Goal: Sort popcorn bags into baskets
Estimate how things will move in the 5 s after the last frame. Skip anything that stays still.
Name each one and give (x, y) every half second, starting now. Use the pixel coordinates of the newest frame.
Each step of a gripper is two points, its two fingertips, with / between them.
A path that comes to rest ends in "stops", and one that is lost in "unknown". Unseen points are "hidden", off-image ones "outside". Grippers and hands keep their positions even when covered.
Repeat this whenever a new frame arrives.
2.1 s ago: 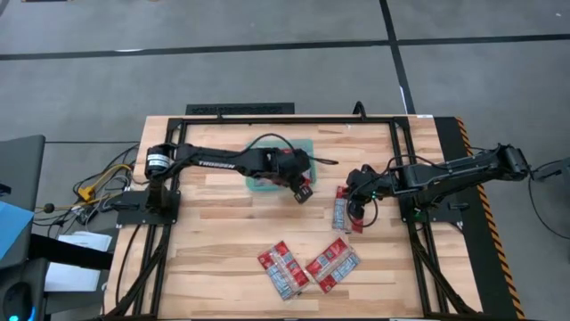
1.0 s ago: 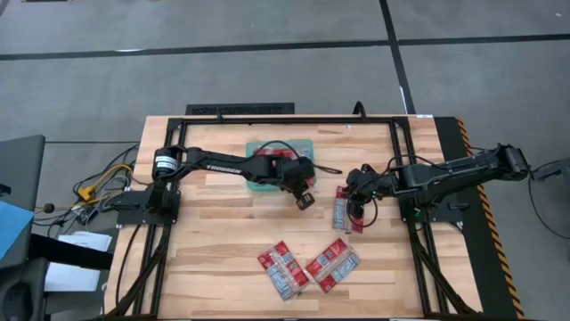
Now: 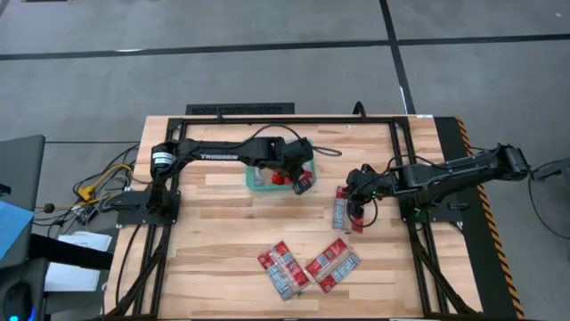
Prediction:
red popcorn bag: (348, 210) (348, 210) (348, 210) (348, 209) (342, 209) (332, 211) (332, 211) (331, 211) (330, 211) (328, 213) (326, 213)
robot's left gripper: (302, 172)/(302, 172) (299, 176)/(299, 176) (309, 171)/(309, 171) (322, 164)/(326, 170) (309, 168)/(316, 179) (310, 180)/(317, 193) (317, 207)/(322, 220) (309, 213)/(318, 221) (309, 212)/(318, 219) (311, 214)/(321, 219) (309, 217)/(320, 220)
robot's right gripper: (340, 196)/(342, 191) (340, 196)/(342, 191) (347, 194)/(350, 190) (360, 205)/(367, 200) (354, 207)/(365, 204) (346, 202)/(358, 200) (342, 214)/(352, 208) (339, 217)/(348, 209) (339, 216)/(345, 211) (339, 216)/(339, 216) (336, 212)/(336, 212)

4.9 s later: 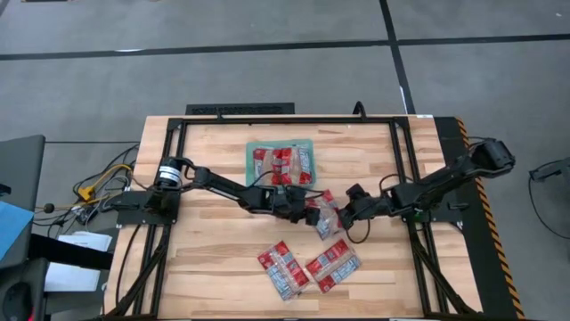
red popcorn bag: (327, 214) (322, 211) (322, 210) (313, 205) (273, 164) (271, 165) stops
robot's left gripper: (310, 216)/(320, 218) (312, 209)/(323, 211) (319, 208)/(322, 209) (315, 201)/(315, 201) (279, 162)/(279, 162) (269, 158)/(270, 158) (268, 163)/(269, 163) (267, 164)/(268, 164) (264, 159)/(273, 161) (242, 157)/(253, 163) (266, 223)/(269, 239)

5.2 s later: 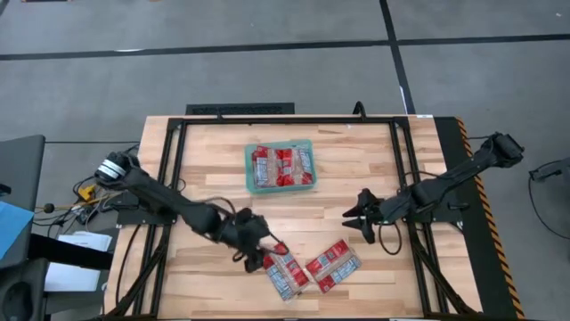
red popcorn bag: (283, 270) (284, 266) (287, 265) (291, 261) (294, 238) (302, 212) (309, 208) (314, 203) (319, 196) (322, 179) (325, 167)
robot's left gripper: (266, 235)/(271, 252) (276, 241)/(282, 256) (272, 243)/(275, 250) (280, 247)/(280, 247) (291, 219)/(291, 219) (303, 205)/(303, 205) (308, 200)/(308, 200) (316, 199)/(316, 199) (316, 197)/(317, 200) (303, 187)/(312, 199) (296, 189)/(308, 198)
robot's right gripper: (343, 225)/(343, 216) (342, 228)/(343, 219) (342, 227)/(343, 219) (342, 226)/(343, 218) (333, 222)/(332, 211) (328, 212)/(327, 197) (326, 206)/(325, 192) (323, 209)/(323, 197) (322, 198)/(322, 197) (326, 174)/(326, 172) (331, 168)/(332, 166)

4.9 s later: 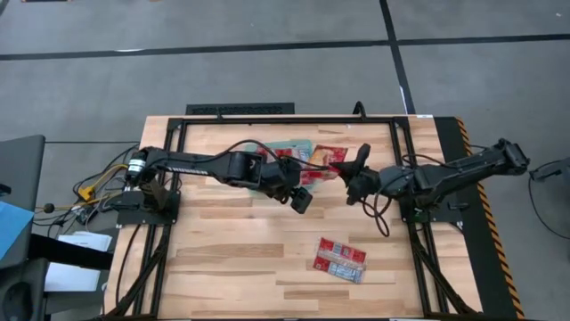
red popcorn bag: (324, 165) (329, 174) (330, 178) (319, 178) (310, 173) (302, 166) (295, 161) stops
robot's left gripper: (296, 188)/(309, 197) (279, 176)/(290, 185) (301, 173)/(305, 165) (314, 176)/(314, 167) (313, 178)/(314, 173) (310, 164)/(311, 164) (296, 157)/(296, 157) (296, 160)/(297, 160) (295, 158)/(299, 155) (296, 158)/(303, 152) (278, 156)/(288, 153)
robot's right gripper: (330, 166)/(330, 164) (336, 177)/(337, 175) (336, 183)/(336, 181) (325, 183)/(325, 182) (322, 186)/(322, 184) (324, 185)/(325, 180) (326, 192)/(330, 177) (326, 192)/(330, 178) (326, 193)/(330, 179) (328, 199)/(332, 184) (333, 213)/(336, 198)

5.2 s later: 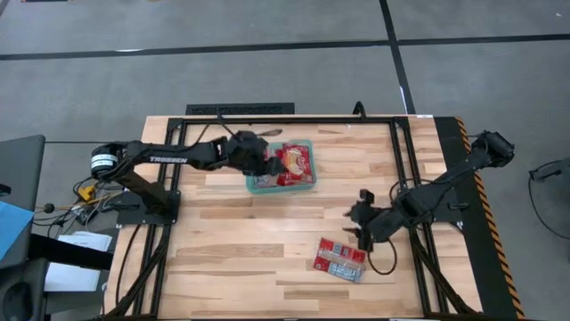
red popcorn bag: (339, 260) (339, 260) (338, 258) (332, 238) (322, 202) (315, 185) (309, 179) (307, 179) (304, 159) (284, 152) (255, 155)
robot's left gripper: (278, 169)/(288, 168) (281, 189)/(291, 192) (281, 193)/(291, 197) (281, 196)/(292, 196) (294, 199)/(302, 189) (300, 193)/(304, 176) (302, 189)/(305, 171) (303, 182)/(304, 176) (302, 163)/(302, 163) (282, 137)/(282, 137) (261, 152)/(261, 152)
robot's right gripper: (343, 231)/(344, 217) (355, 259)/(356, 245) (355, 258)/(356, 252) (348, 237)/(348, 236) (335, 198)/(335, 197) (334, 176)/(334, 175) (328, 177)/(328, 177) (324, 182)/(324, 180) (322, 193)/(323, 185) (330, 209)/(335, 194) (336, 209)/(341, 196)

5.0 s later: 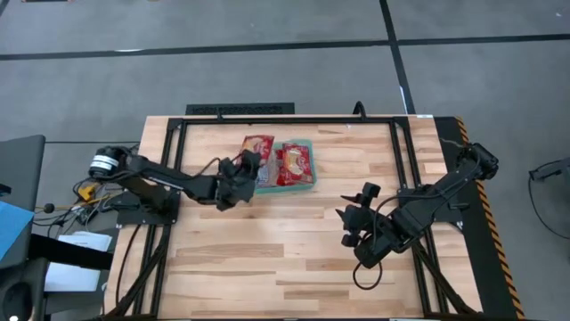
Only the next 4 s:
red popcorn bag: (255, 155) (264, 165) stops
robot's left gripper: (261, 152)/(261, 152) (270, 164)/(270, 164) (275, 168)/(276, 165) (276, 173)/(281, 162) (279, 181)/(287, 170) (279, 183)/(287, 173) (266, 182)/(277, 173) (270, 165)/(280, 168) (245, 142)/(243, 155)
robot's right gripper: (336, 209)/(341, 196) (336, 208)/(341, 196) (336, 210)/(342, 198) (337, 213)/(342, 202) (336, 213)/(341, 202) (335, 215)/(340, 204) (332, 216)/(337, 206) (325, 213)/(329, 204) (348, 185)/(350, 179)

